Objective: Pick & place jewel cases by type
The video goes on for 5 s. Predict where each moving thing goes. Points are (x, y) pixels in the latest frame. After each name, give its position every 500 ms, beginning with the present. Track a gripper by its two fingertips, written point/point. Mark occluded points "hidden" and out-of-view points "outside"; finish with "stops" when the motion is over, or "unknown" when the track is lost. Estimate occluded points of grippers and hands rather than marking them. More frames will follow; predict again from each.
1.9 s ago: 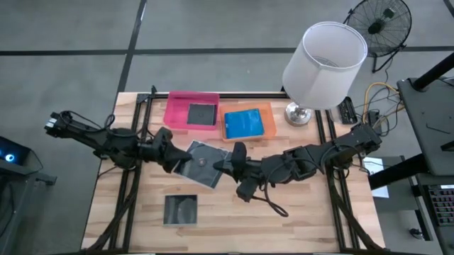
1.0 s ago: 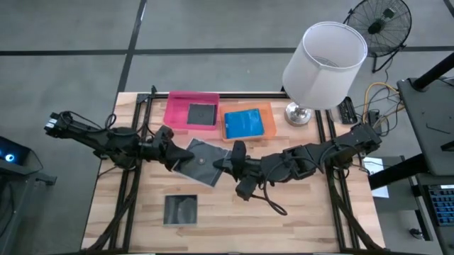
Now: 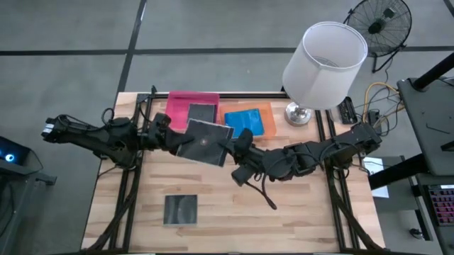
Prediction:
black jewel case: (204, 142) (202, 142) (199, 128) (204, 111) (204, 98) (202, 92) (200, 93) (199, 102) (198, 107) stops
robot's left gripper: (192, 137)/(192, 137) (191, 136)/(190, 135) (189, 124)/(188, 124) (193, 109)/(193, 108) (195, 95)/(195, 95) (193, 87)/(193, 87) (192, 87)/(192, 87) (190, 98)/(190, 98) (191, 104)/(191, 104) (190, 104)/(191, 103) (190, 104)/(192, 99)
robot's right gripper: (221, 143)/(220, 142) (221, 147)/(220, 142) (228, 137)/(228, 131) (240, 138)/(242, 131) (246, 148)/(248, 141) stops

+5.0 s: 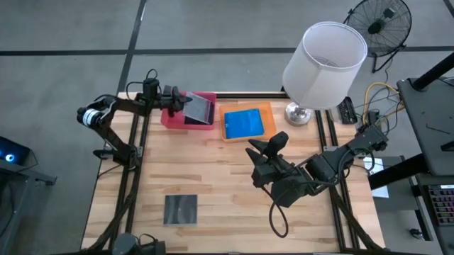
robot's left gripper: (190, 104)/(192, 99) (188, 106)/(190, 102) (188, 110)/(191, 107) (190, 106)/(194, 104) (179, 101)/(186, 100) (186, 94)/(193, 96) (179, 110)/(184, 113) (170, 128)/(174, 128) (183, 148)/(189, 147) (187, 175)/(194, 177) (180, 196)/(188, 198)
robot's right gripper: (247, 147)/(249, 140) (247, 147)/(249, 140) (247, 147)/(249, 140) (247, 147)/(249, 140) (247, 146)/(249, 140) (246, 147)/(250, 139) (243, 150)/(247, 143) (237, 166)/(241, 159) (232, 180)/(235, 175) (225, 195)/(228, 190) (221, 212)/(223, 208)

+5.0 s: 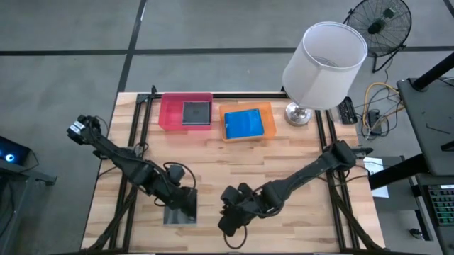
black jewel case: (180, 210) (180, 210) (180, 210) (180, 210) (180, 210) (181, 210) (182, 210) (184, 210) (188, 211) (198, 211) (205, 211)
robot's left gripper: (180, 196)/(188, 198) (167, 204)/(176, 206) (159, 205)/(167, 208) (164, 210)/(171, 211) (158, 203)/(167, 204) (157, 200)/(157, 200) (159, 205)/(159, 205) (163, 210)/(163, 210) (175, 209)/(175, 209) (180, 207)/(180, 207) (182, 214)/(182, 214)
robot's right gripper: (221, 212)/(223, 208) (217, 216)/(219, 213) (217, 216)/(219, 213) (217, 217)/(219, 214) (218, 217)/(220, 214) (219, 217)/(220, 214) (219, 216)/(220, 214) (219, 216)/(221, 213) (230, 207)/(232, 205) (239, 205)/(242, 203) (240, 207)/(243, 204)

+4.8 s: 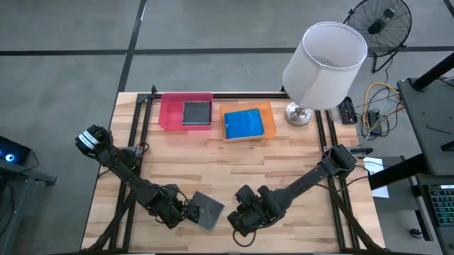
black jewel case: (204, 211) (207, 212) (209, 212) (209, 212) (211, 208) (214, 196) stops
robot's left gripper: (180, 212)/(180, 212) (187, 219)/(187, 219) (199, 225)/(199, 225) (201, 235)/(201, 235) (213, 225)/(213, 225) (219, 211)/(219, 211) (210, 198)/(210, 198) (199, 182)/(199, 182) (190, 175)/(192, 175) (188, 177)/(190, 177) (189, 169)/(191, 169)
robot's right gripper: (240, 207)/(243, 204) (240, 207)/(244, 204) (241, 208)/(244, 204) (241, 208)/(244, 205) (241, 207)/(244, 204) (242, 206)/(246, 203) (247, 198)/(253, 193) (236, 192)/(243, 187) (228, 181)/(239, 176) (230, 181)/(240, 175) (226, 188)/(239, 179)

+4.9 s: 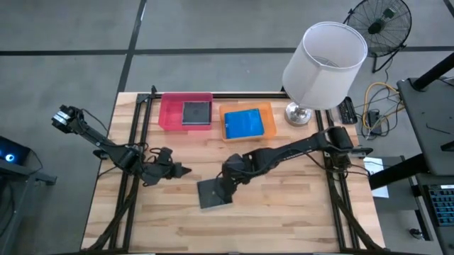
robot's left gripper: (189, 171)/(191, 171) (189, 176)/(191, 175) (186, 190)/(186, 190) (190, 197)/(190, 197) (193, 199)/(193, 199) (193, 199)/(193, 199) (196, 198)/(196, 198) stops
robot's right gripper: (228, 187)/(242, 178) (226, 189)/(237, 184) (224, 189)/(235, 184) (226, 188)/(237, 184) (226, 187)/(237, 183) (224, 189)/(236, 186) (224, 188)/(235, 186) (219, 193)/(230, 189) (216, 193)/(228, 189) (213, 193)/(225, 188) (211, 194)/(224, 189)

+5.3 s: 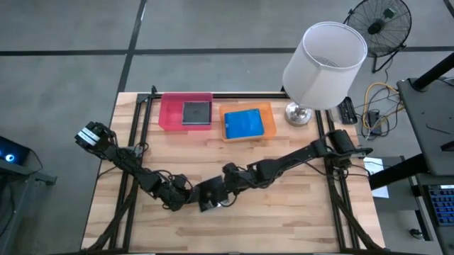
black jewel case: (212, 194) (210, 192) (208, 189) (206, 186) (208, 185) (214, 187) (214, 188) (214, 188) (214, 188) (213, 187) (219, 186)
robot's left gripper: (198, 199)/(198, 199) (198, 199)/(198, 199) (198, 199)/(198, 199) (198, 198)/(198, 198) (199, 198)/(199, 198) (199, 198)/(199, 198) (197, 199)/(197, 199) (196, 199)/(196, 199) (196, 199)/(196, 199) (189, 194)/(190, 195) (185, 190)/(188, 191)
robot's right gripper: (212, 196)/(224, 191) (208, 193)/(220, 187) (204, 185)/(215, 182) (202, 180)/(214, 180) (200, 191)/(212, 190) (203, 194)/(214, 192) (208, 197)/(215, 194) (213, 197)/(218, 195) (215, 196)/(217, 195) (215, 195)/(217, 194) (221, 186)/(223, 185)

